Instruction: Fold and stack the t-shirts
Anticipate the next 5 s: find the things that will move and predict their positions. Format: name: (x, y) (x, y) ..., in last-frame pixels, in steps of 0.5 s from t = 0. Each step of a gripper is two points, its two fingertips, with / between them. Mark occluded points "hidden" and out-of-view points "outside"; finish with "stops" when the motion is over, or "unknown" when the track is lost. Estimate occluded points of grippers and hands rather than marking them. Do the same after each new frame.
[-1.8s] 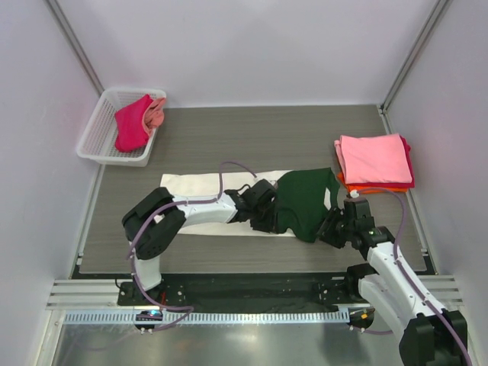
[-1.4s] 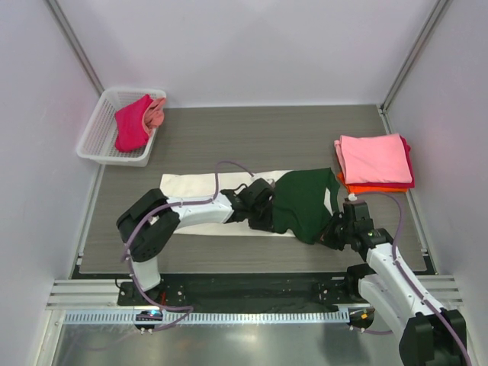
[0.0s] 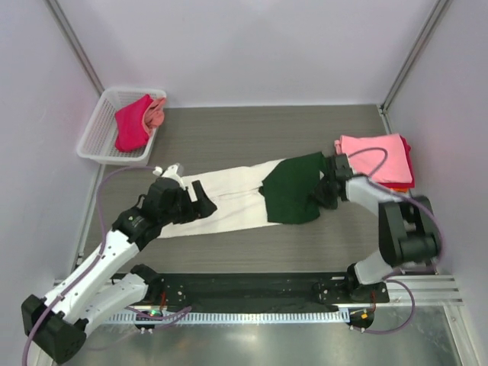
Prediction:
green and white printed t-shirt: (243, 197) (239, 178) (236, 169) (237, 169) (251, 177) (268, 188) stops
robot's left gripper: (195, 212)/(216, 207) (203, 227)/(224, 228) (222, 227)/(234, 231) (227, 226)/(229, 227) (274, 237)/(274, 237) (270, 235)/(294, 242) (225, 249)/(241, 249) (231, 252)/(240, 251) (233, 256)/(239, 254) (236, 255)/(240, 254) (240, 259)/(240, 259)
robot's right gripper: (310, 196)/(315, 201) (296, 139)/(313, 152) (305, 177)/(323, 190) (305, 181)/(323, 193) (321, 184)/(340, 198) (333, 193)/(350, 207) (299, 236)/(312, 241) (303, 257)/(313, 261) (302, 260)/(305, 261) stops

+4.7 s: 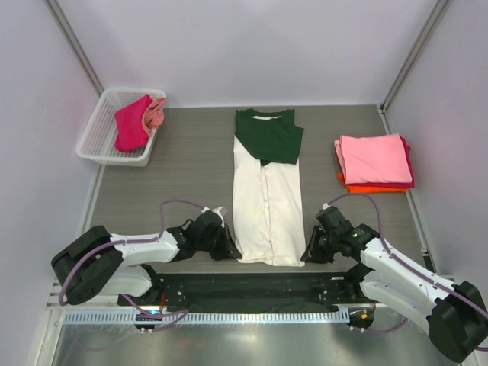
green and white printed t-shirt: (268, 188) (267, 185) (267, 174) (266, 162) (266, 158) (266, 158) (266, 158) (266, 158) (266, 160) (268, 174) (269, 178)
robot's left gripper: (241, 256)/(241, 256) (239, 257)/(239, 257) (238, 213)/(238, 213) (243, 170)/(243, 170) (239, 158)/(239, 157) (222, 177)/(235, 165) (223, 201)/(234, 192) (230, 203)/(237, 197) (234, 203)/(234, 203) (237, 215)/(237, 215) (234, 190)/(234, 190)
robot's right gripper: (302, 260)/(303, 260) (302, 255)/(303, 255) (299, 211)/(299, 212) (298, 169)/(299, 169) (295, 154)/(295, 155) (294, 170)/(307, 177) (294, 197)/(304, 203) (295, 200)/(295, 200) (298, 201)/(298, 201) (308, 207)/(308, 207) (312, 176)/(312, 176)

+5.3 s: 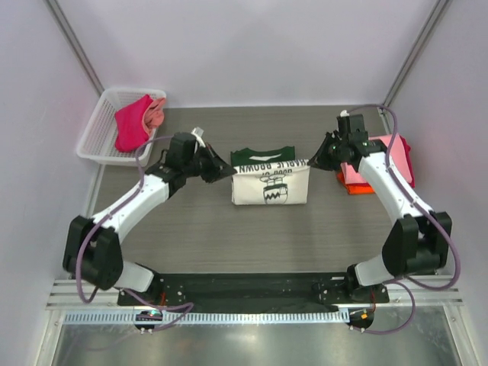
green and white printed t-shirt: (270, 177) (268, 170) (267, 166) (267, 165) (267, 167) (316, 164) (361, 159) (376, 158) (377, 157) (373, 156) (371, 157)
robot's left gripper: (235, 171)/(235, 171) (230, 141)/(236, 135) (222, 156)/(236, 143) (235, 157)/(242, 151) (241, 151)/(241, 151) (283, 154)/(283, 154) (354, 159)/(354, 159) (363, 154)/(363, 154) (351, 136)/(352, 136) (321, 142)/(337, 134) (290, 119)/(309, 110)
robot's right gripper: (311, 164)/(311, 164) (292, 133)/(303, 141) (291, 141)/(307, 151) (286, 144)/(295, 149) (288, 144)/(288, 145) (336, 127)/(337, 127) (424, 141)/(424, 141) (427, 143)/(427, 143) (419, 131)/(419, 131) (399, 120)/(413, 134) (380, 123)/(382, 125)

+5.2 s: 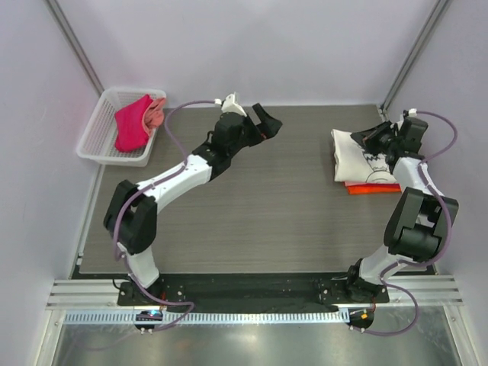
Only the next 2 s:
robot's left gripper: (261, 131)/(282, 123) (218, 158)/(241, 151) (198, 180)/(222, 174) (177, 192)/(201, 186) (169, 200)/(194, 195)
robot's right gripper: (352, 135)/(352, 135) (338, 149)/(338, 149) (329, 142)/(329, 142) (294, 166)/(295, 166) (304, 185)/(321, 186)

